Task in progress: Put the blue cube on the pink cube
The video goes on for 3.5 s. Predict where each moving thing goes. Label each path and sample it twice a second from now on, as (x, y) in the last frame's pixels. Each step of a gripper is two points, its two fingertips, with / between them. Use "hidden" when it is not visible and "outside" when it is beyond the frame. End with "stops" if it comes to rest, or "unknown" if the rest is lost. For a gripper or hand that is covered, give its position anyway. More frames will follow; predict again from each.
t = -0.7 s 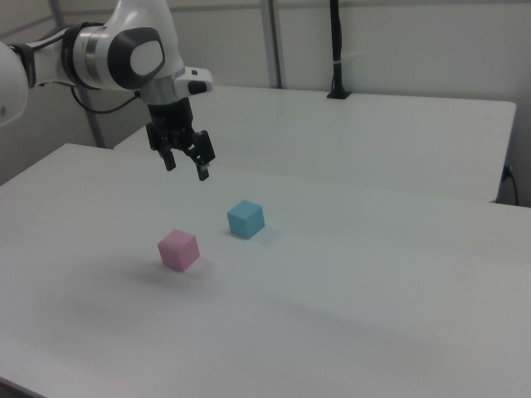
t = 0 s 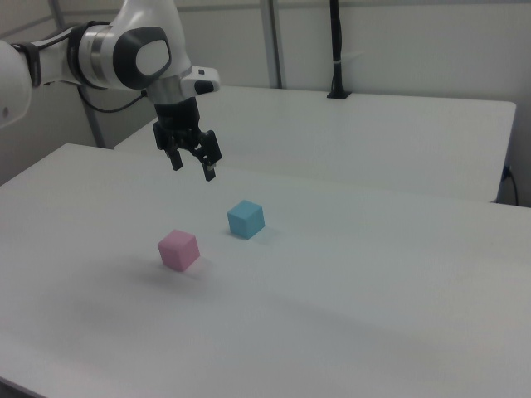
blue cube: (246, 219) (246, 219) (246, 219) (228, 218) (204, 218) (180, 217) (174, 223) (170, 228)
black two-finger gripper: (178, 168)/(211, 179) (198, 189)/(230, 200) (219, 210)/(249, 220) (207, 215)/(235, 226) (184, 215)/(210, 226) (162, 215)/(186, 226) (160, 204)/(187, 214) (159, 193)/(188, 201)

